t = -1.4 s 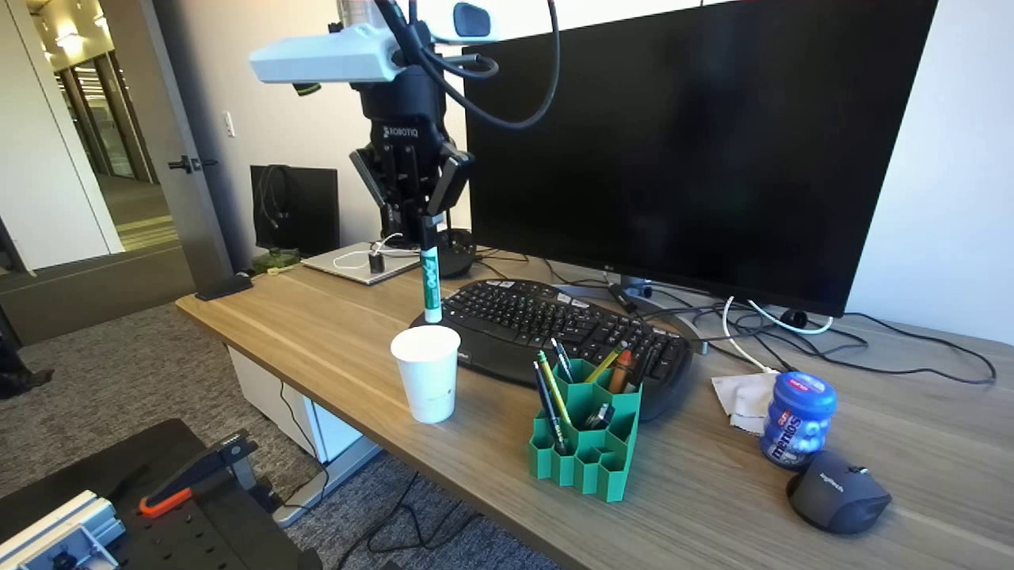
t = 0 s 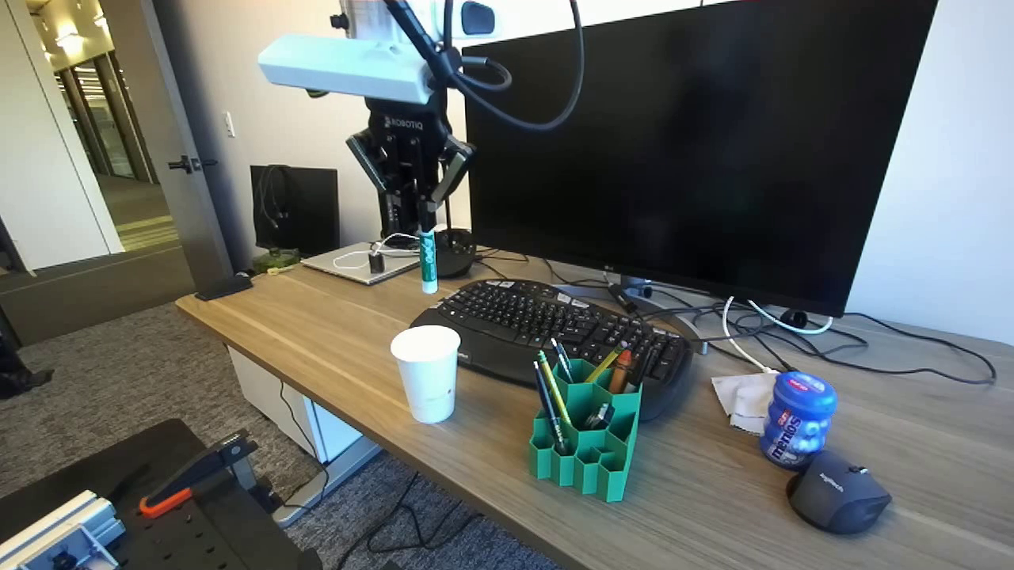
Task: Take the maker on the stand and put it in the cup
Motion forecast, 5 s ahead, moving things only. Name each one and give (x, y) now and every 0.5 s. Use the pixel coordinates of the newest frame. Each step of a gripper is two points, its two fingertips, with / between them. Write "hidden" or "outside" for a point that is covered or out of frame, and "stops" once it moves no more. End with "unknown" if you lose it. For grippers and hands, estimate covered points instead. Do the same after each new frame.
green and white marker: (428, 250) (425, 254) (425, 260) (430, 269) (431, 282) (431, 294) (428, 302) (435, 295) (439, 296) (433, 303) (421, 374)
gripper: (427, 229)/(413, 226) (425, 232)/(412, 229) (427, 239)/(413, 237) (431, 247)/(417, 245) (433, 259)/(419, 258) (434, 272)/(419, 271) (429, 282)/(414, 280) (434, 276)/(420, 274) (438, 275)/(424, 273) (435, 281)/(419, 279) (452, 282)/(398, 273)

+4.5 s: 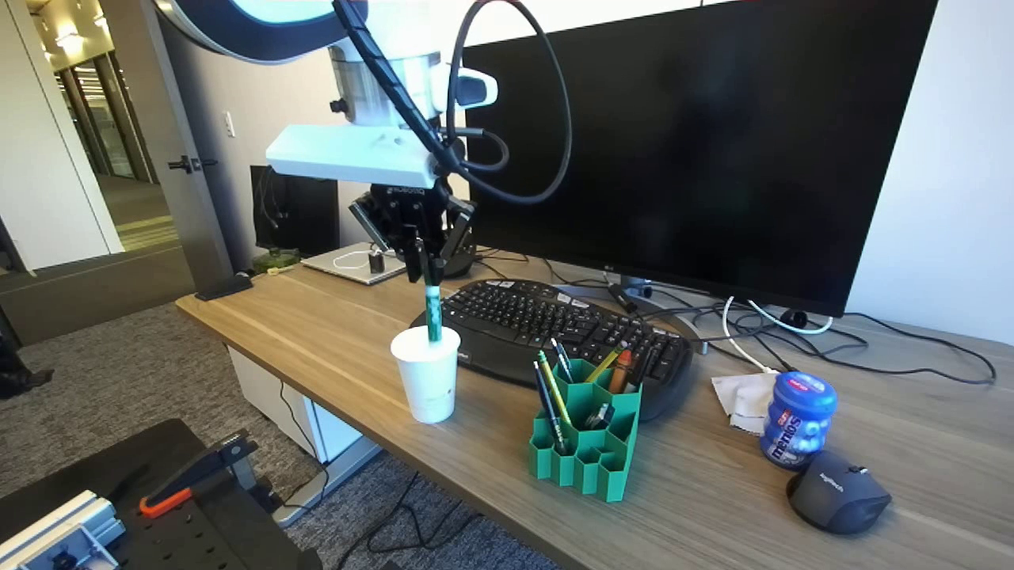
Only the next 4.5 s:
green and white marker: (433, 304) (422, 374) stops
gripper: (436, 282)/(418, 279) (454, 282)/(397, 273) (482, 280)/(414, 269) (559, 307)/(480, 301) (520, 331)/(439, 316) (495, 334)/(419, 302) (521, 354)/(442, 315) stops

